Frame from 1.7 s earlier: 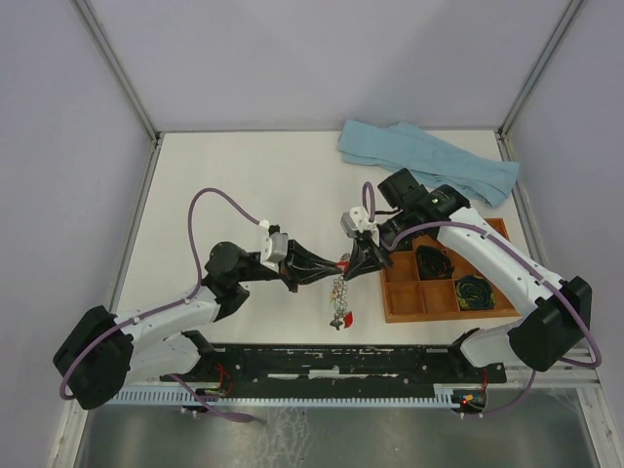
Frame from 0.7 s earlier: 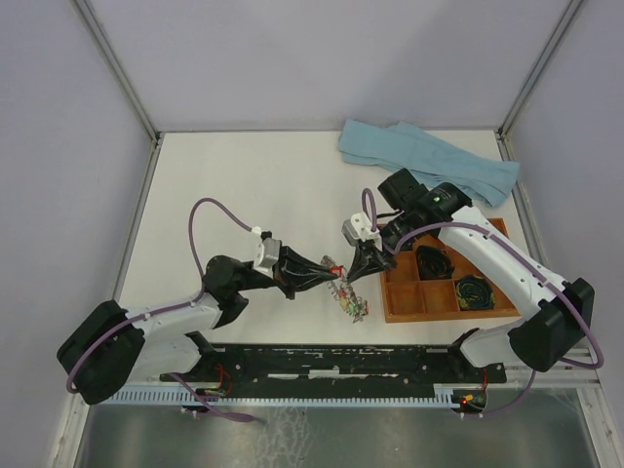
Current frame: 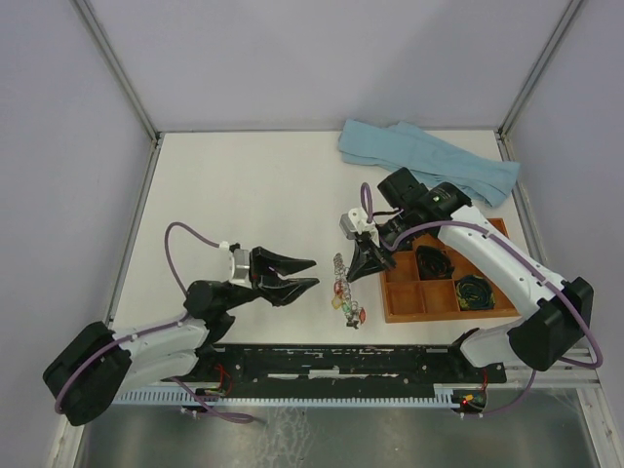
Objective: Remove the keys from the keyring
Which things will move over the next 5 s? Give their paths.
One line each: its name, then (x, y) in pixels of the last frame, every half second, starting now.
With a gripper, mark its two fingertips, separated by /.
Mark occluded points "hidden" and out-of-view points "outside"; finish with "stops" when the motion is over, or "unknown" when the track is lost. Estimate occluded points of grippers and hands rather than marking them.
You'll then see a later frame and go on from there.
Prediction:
robot's left gripper: (315, 263)/(318, 277) (334, 267)/(335, 271) (341, 278)/(342, 283) (346, 283)/(346, 286) (341, 274)/(342, 281) (342, 277)/(342, 279) (344, 279)/(345, 282) (344, 277)/(344, 281) stops

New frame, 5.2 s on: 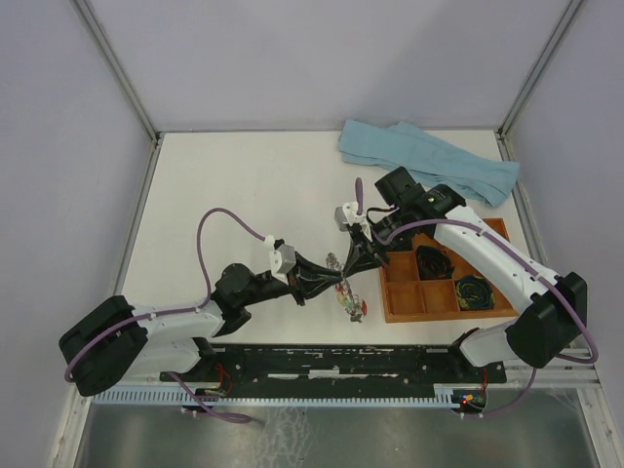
robot's left gripper: (342, 274)/(342, 276) (341, 275)/(341, 275) (341, 269)/(341, 269) (335, 270)/(335, 270) (334, 272)/(334, 272) (335, 271)/(335, 271) (331, 263)/(334, 272) (320, 261)/(324, 269) (336, 267)/(338, 273) (342, 272)/(343, 278) (344, 274)/(345, 280)

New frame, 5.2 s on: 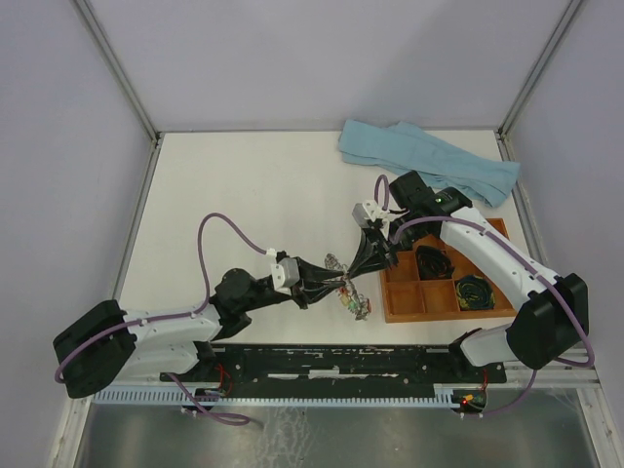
large keyring with colorful tagged keys: (347, 288) (348, 284) (344, 286) (334, 284) (333, 286) (334, 288) (335, 284) (337, 288) stops
robot's left gripper: (344, 274)/(346, 280) (347, 274)/(347, 276) (344, 276)/(344, 276) (333, 270)/(333, 270) (328, 277)/(328, 277) (330, 276)/(330, 276) (332, 275)/(332, 275) (329, 267)/(333, 276) (314, 267)/(319, 280) (326, 268)/(328, 274) (329, 274)/(331, 280)
robot's right gripper: (348, 274)/(348, 274) (348, 274)/(348, 274) (350, 274)/(347, 268) (358, 272)/(352, 255) (347, 271)/(343, 260) (337, 273)/(333, 266) (334, 272)/(333, 271) (336, 274)/(336, 274) stops

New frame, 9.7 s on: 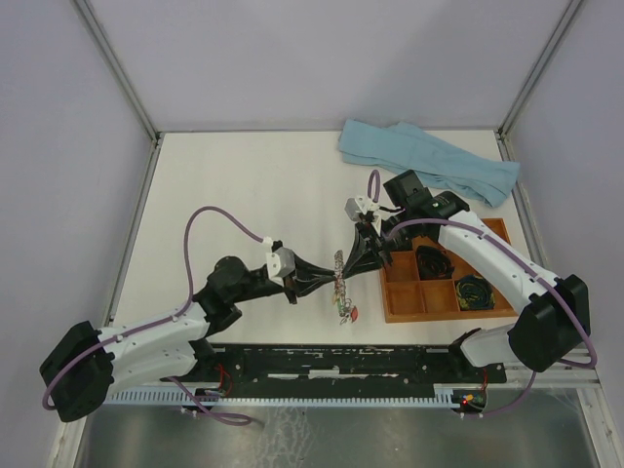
large keyring with colorful tagged keys: (342, 288) (342, 288) (344, 288) (344, 290) (341, 288) (336, 281) (330, 284) (330, 292) (332, 288) (334, 283) (335, 282)
robot's right gripper: (342, 274)/(342, 274) (342, 274)/(342, 274) (342, 274)/(342, 274) (342, 274)/(342, 274) (342, 274)/(342, 273) (350, 267)/(347, 256) (349, 274)/(344, 263) (352, 282)/(343, 268) (373, 266)/(369, 249) (352, 263)/(348, 247) (342, 267)/(339, 255)

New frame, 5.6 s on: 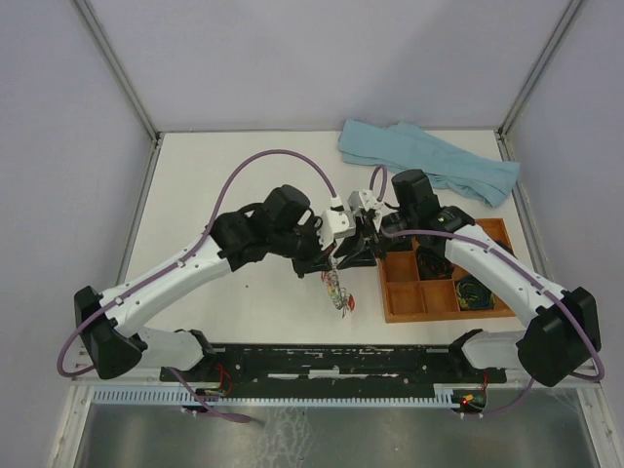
robot's left gripper: (331, 269)/(331, 269) (332, 264)/(332, 264) (333, 266)/(333, 266) (334, 266)/(334, 266) (330, 260)/(334, 272) (315, 263)/(317, 269) (330, 265)/(331, 269) (336, 271)/(337, 275) stops
robot's right gripper: (337, 267)/(334, 257) (336, 267)/(334, 259) (338, 267)/(336, 261) (336, 265)/(335, 262) (337, 266)/(337, 266) (339, 270)/(339, 270) stops

